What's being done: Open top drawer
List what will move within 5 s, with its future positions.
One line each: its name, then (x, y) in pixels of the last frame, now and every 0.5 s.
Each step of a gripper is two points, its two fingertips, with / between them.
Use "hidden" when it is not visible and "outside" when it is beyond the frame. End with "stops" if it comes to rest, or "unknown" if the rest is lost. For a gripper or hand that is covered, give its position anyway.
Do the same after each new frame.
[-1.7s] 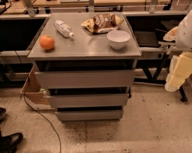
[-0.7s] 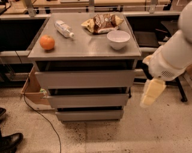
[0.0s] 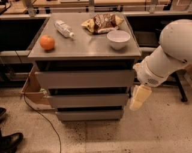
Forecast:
gray drawer: (85, 75) (85, 75) (85, 75) (85, 75) (85, 75) (85, 75) (85, 76) (85, 77) (85, 79) (85, 81) (85, 82)
robot gripper with yellow fingers: (133, 109)/(133, 67) (120, 106)/(123, 67) (109, 103)/(114, 69) (100, 101)/(107, 69) (95, 97)/(103, 68) (91, 93)/(99, 66) (91, 89)/(98, 69) (92, 84)/(96, 75) (95, 85)/(97, 79) (97, 88)/(98, 83) (98, 90)/(99, 85)

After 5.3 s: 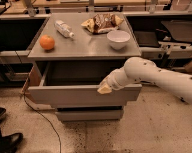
robot gripper with yellow fingers: (98, 91)/(100, 85) (99, 91)/(101, 86) (102, 94)/(106, 83) (105, 100)/(114, 74) (104, 99)/(113, 72) (101, 95)/(107, 73) (97, 90)/(102, 74) (97, 82)/(99, 78) (97, 81)/(97, 79) (95, 83)/(96, 81) (95, 85)/(96, 83)

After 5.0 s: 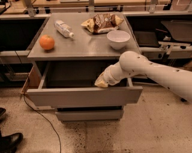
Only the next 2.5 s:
gray drawer: (85, 84) (85, 87) (85, 91) (85, 93) (85, 95) (85, 95)
robot gripper with yellow fingers: (95, 85)/(96, 83) (100, 92)/(100, 90) (104, 97)/(105, 95) (107, 101)/(108, 99) (109, 101)/(109, 100) (112, 86)/(113, 84)

